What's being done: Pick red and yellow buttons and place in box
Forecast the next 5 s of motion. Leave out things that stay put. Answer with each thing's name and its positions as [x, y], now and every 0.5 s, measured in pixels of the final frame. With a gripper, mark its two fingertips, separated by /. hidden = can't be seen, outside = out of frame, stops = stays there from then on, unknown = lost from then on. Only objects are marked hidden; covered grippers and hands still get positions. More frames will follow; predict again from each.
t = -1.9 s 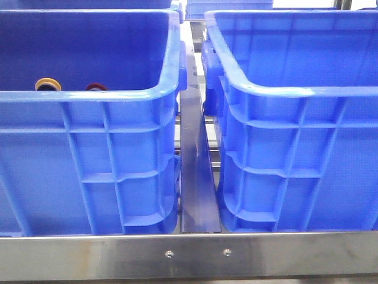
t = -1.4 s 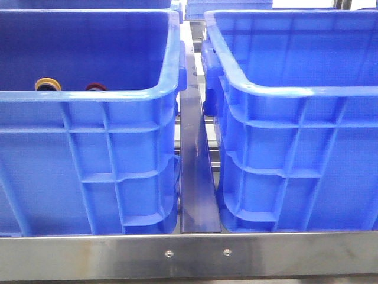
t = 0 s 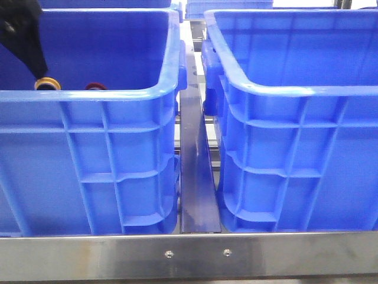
yellow push button: [47, 91] [47, 91] [47, 91] [47, 91] [43, 79] [55, 36] hidden hidden hidden hidden hidden
robot's left gripper: outside/[31, 75] [21, 103]/[58, 98] [19, 98]/[55, 95] [25, 108]/[56, 106] [32, 104]/[51, 103] [35, 45]/[53, 40] outside outside stops

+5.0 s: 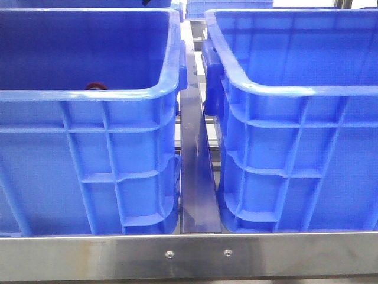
yellow push button: hidden [145, 1] [145, 1] [176, 0] [235, 5] [304, 31] [300, 68] [298, 87] [299, 91] hidden hidden
robot's right gripper: outside outside outside outside outside [303, 9]/[321, 7] [293, 47]/[309, 44] [293, 70]/[309, 67] [294, 75]/[311, 72] [300, 51]/[318, 47] outside

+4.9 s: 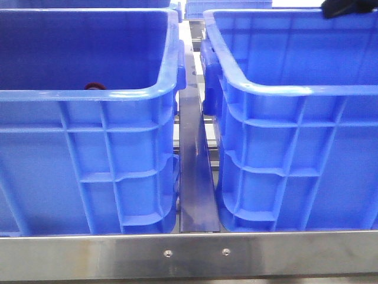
red push button: [94, 93] [94, 93] [94, 93] [94, 93] [96, 93] [111, 35] [152, 5] [204, 14] [236, 15] [289, 17] [343, 19]
robot's left gripper: outside [36, 48]/[82, 39] [64, 101]/[105, 98] [70, 114]/[109, 112] [80, 113]/[98, 112] [87, 33]/[104, 28] [168, 1]/outside [190, 13]/[209, 2] [190, 14]/[209, 3] [178, 12]/outside [177, 11]/outside
robot's right gripper: [342, 10]/[358, 7] outside outside outside outside outside outside outside outside outside outside

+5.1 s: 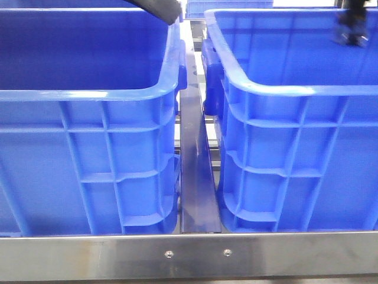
red push button: [353, 20] [357, 43] [360, 66] [364, 90] [366, 91] stops
robot's left gripper: [177, 11]/outside [177, 11]/outside [178, 11]/outside [178, 11]/outside [178, 11]/outside [178, 11]/outside [155, 14]/[175, 9] [73, 3]/[73, 3] outside outside outside
robot's right gripper: outside [365, 50]/outside [360, 73]/outside [360, 74]/outside [363, 74]/outside [373, 51]/outside outside outside outside outside outside

